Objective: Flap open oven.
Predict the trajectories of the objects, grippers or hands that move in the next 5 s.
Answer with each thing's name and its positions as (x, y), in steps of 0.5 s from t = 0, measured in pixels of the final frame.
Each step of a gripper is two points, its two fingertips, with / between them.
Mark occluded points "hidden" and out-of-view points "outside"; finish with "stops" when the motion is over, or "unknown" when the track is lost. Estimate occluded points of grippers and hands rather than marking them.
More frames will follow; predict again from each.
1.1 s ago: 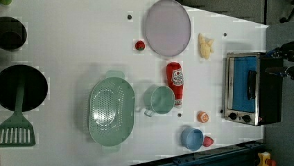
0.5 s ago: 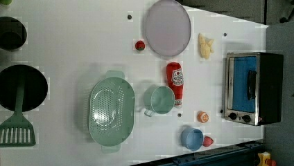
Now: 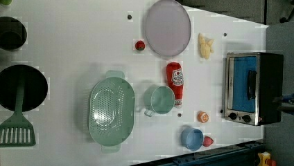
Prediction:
blue oven door with black handle: (244, 84) (244, 84) (244, 84) (244, 84) (244, 84) (244, 84) (244, 84) (243, 84) (235, 85) (223, 84) (218, 83)
robot gripper: (277, 109)/(273, 101) (273, 107)/(271, 103) (277, 100)/(275, 97) (273, 94)/(272, 92) (262, 92)/(261, 90) (252, 92)/(251, 90) (252, 90)/(251, 88) (248, 88)/(247, 86) (234, 87)/(233, 85) (218, 86)/(217, 84) (210, 85)/(210, 83)

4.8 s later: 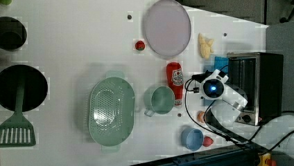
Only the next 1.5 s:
robot gripper: (209, 87)/(209, 84) (212, 83)/(212, 80) (223, 76)/(231, 69) (229, 72)/(241, 63)

